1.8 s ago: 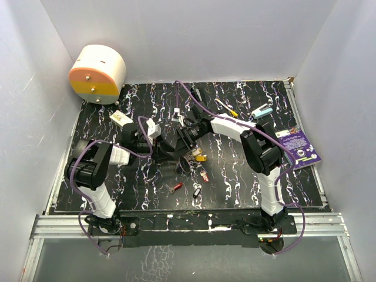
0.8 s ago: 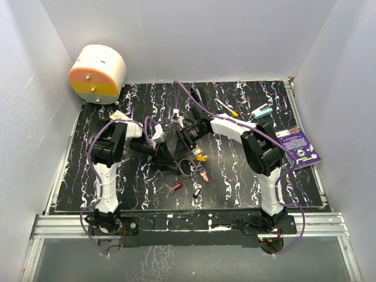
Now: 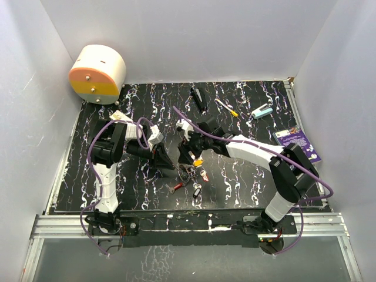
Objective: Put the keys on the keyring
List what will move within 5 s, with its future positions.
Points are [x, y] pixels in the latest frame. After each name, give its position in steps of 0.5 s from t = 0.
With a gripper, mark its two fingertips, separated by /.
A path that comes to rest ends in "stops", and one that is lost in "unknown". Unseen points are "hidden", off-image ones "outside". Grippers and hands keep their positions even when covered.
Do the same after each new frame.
metal keyring with yellow-tagged key: [188, 169] [187, 170] [188, 171] [188, 171] [188, 172] [189, 173] [190, 173] [208, 158] [214, 151] stops
robot's left gripper: [175, 168]/[175, 169] [175, 169]/[175, 169] [175, 169]/[175, 169] [175, 169]/[175, 169] [175, 169]/[175, 169] [175, 167]/[173, 171] [173, 136]/[168, 154] [158, 105]/[168, 122] [177, 162]/[179, 181] [182, 175]/[181, 194] [179, 180]/[179, 186]
robot's right gripper: [178, 161]/[183, 150] [172, 162]/[175, 153] [173, 166]/[176, 158] [173, 167]/[175, 160] [174, 169]/[175, 163] [175, 167]/[175, 166] [182, 164]/[182, 163] [205, 141]/[206, 140] [216, 129]/[217, 128] [215, 137]/[216, 136] [215, 140]/[216, 140]

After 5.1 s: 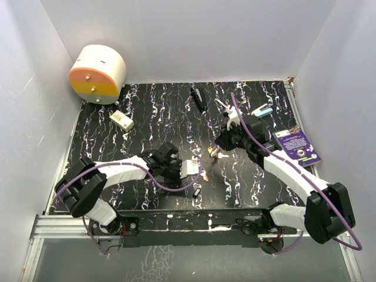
metal keyring with yellow-tagged key: [216, 153] [216, 153] [215, 152] [215, 152] [214, 152] [214, 152] [214, 153] [211, 153] [201, 155] [192, 156] [188, 156]
red-tagged key: hidden [175, 163] [176, 161] [176, 161] [176, 160] [178, 158] [180, 157] [183, 149] [187, 140] [189, 135] [189, 134]
robot's left gripper: [180, 180]/[180, 181] [183, 155]/[184, 159] [173, 141]/[179, 153] [177, 152]/[180, 163] [177, 153]/[178, 162] [178, 156]/[178, 159] [176, 158]/[176, 159] [181, 148]/[182, 148] [187, 140]/[187, 141] stops
robot's right gripper: [215, 140]/[216, 140] [216, 140]/[217, 139] [215, 139]/[216, 138] [214, 139]/[215, 139] [213, 139]/[214, 139] [213, 141]/[214, 140] [213, 141]/[214, 140] [210, 141]/[211, 140] [198, 140]/[199, 140] [196, 141]/[197, 141] [191, 141]/[192, 141]

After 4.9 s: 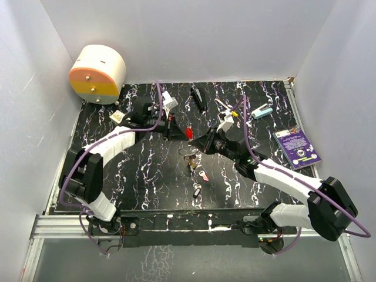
metal keyring with yellow-tagged key: [189, 156] [188, 157] [187, 157] [186, 158] [186, 158] [183, 159] [183, 158] [182, 158] [180, 159] [177, 163] [173, 166]
robot's right gripper: [192, 141]/[193, 141] [191, 145]/[192, 145] [190, 144]/[191, 145] [190, 144]/[191, 144] [190, 144]/[191, 144] [188, 143]/[188, 143] [187, 144]/[188, 144] [188, 144]/[189, 144] [188, 143]/[188, 143] [187, 143]/[187, 143] [179, 153]/[179, 153]

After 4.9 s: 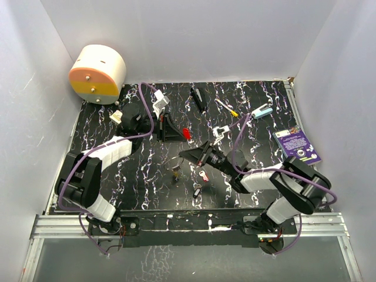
metal keyring with yellow-tagged key: [173, 166] [173, 164] [178, 163] [183, 161] [193, 158] stops
red-tagged key: [187, 135] [187, 136] [187, 136] [186, 137] [177, 144] [170, 154] [170, 155] [169, 153] hidden hidden [168, 151]
robot's left gripper: [187, 139]/[187, 140] [187, 140]/[187, 140] [187, 140]/[187, 140] [187, 140]/[187, 140] [175, 139]/[175, 140] [168, 161]/[172, 160] [160, 146]/[171, 156] [163, 150]/[172, 164] [158, 146]/[168, 159] [158, 144]/[165, 152] [162, 146]/[168, 153]
robot's right gripper: [180, 152]/[180, 151] [179, 152]/[179, 152] [185, 148]/[186, 148] [189, 147]/[189, 147] [202, 144]/[203, 144] [202, 147]/[202, 147] stops

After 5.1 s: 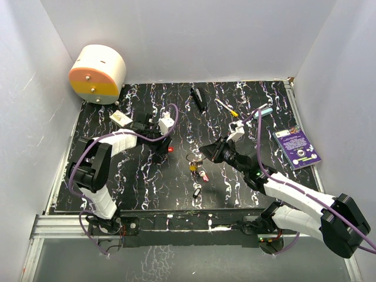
metal keyring with yellow-tagged key: [195, 160] [195, 160] [195, 160] [192, 160] [185, 161] [181, 164] [181, 168] [181, 172] [178, 174] [173, 176] [172, 176]
red-tagged key: [168, 151] [169, 150] [166, 149] [176, 146] [181, 147] [180, 146] [179, 151] [177, 155] [176, 158] [174, 160] [174, 160]
robot's left gripper: [162, 146]/[168, 152] [165, 149]/[166, 151] [168, 147]/[168, 148] [177, 143]/[178, 143] [180, 143]/[180, 144] [178, 145]/[178, 145] [175, 152]/[175, 152] [173, 156]/[173, 157] stops
robot's right gripper: [200, 147]/[201, 147] [200, 147]/[201, 147] [200, 147]/[201, 147] [197, 146]/[197, 145] [186, 146]/[187, 145] [182, 148]/[183, 148] [179, 153]/[179, 153] [182, 156]/[183, 155] [179, 160]/[179, 159] [173, 161]/[173, 161] [171, 161]/[171, 161]

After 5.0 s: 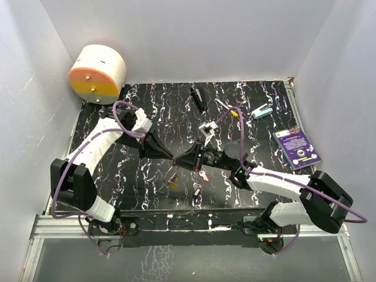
metal keyring with yellow-tagged key: [172, 176] [174, 174] [185, 168] [190, 167] [191, 168] [191, 168] [191, 168] [188, 166] [179, 161] [175, 151] [172, 147]
red-tagged key: [174, 160] [174, 160] [172, 147] hidden [160, 162] [162, 163] [163, 159] [166, 150] [170, 137] [173, 130] [171, 134]
robot's left gripper: [173, 157]/[173, 158] [174, 158]/[173, 159] [172, 146]/[171, 147] [162, 154]/[162, 155] [165, 158]/[165, 158] [165, 156]/[167, 157] [165, 157]/[165, 157] [175, 136]/[175, 136] [177, 125]/[178, 125] [169, 125]/[170, 125] [170, 130]/[170, 130]
robot's right gripper: [171, 161]/[171, 161] [173, 161]/[173, 161] [188, 149]/[189, 148] [191, 154]/[192, 153] [191, 155]/[192, 154] [191, 155]/[192, 155] [191, 155]/[192, 155] [189, 155]/[190, 154] [175, 150]/[176, 149] [176, 138]/[177, 137] [172, 133]/[174, 132]

